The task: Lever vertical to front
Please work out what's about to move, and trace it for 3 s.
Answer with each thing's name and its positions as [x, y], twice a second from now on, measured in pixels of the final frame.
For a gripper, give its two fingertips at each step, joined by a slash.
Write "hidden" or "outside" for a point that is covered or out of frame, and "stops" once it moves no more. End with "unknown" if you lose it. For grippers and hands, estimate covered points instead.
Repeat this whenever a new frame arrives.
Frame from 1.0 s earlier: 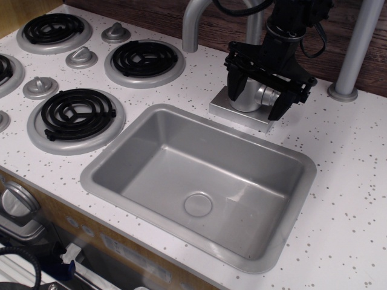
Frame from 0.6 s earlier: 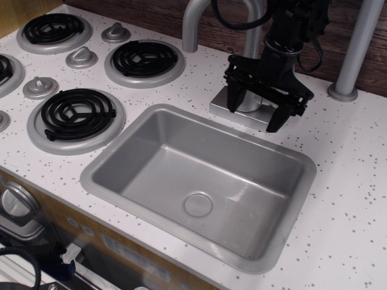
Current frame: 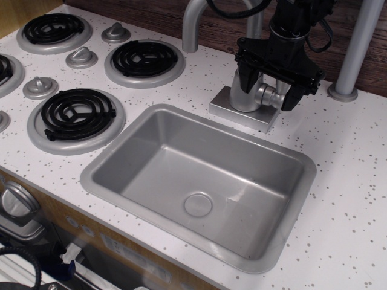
silver faucet lever: [283, 82] [283, 82] [283, 82] [281, 85] [275, 94] [272, 103] [268, 112]
black robot gripper: [246, 92]/[285, 111] [257, 72]/[296, 90] [266, 68]/[303, 85] [271, 78]/[290, 86] [261, 95]/[280, 104] [257, 109]/[276, 116] [253, 123]/[273, 129]

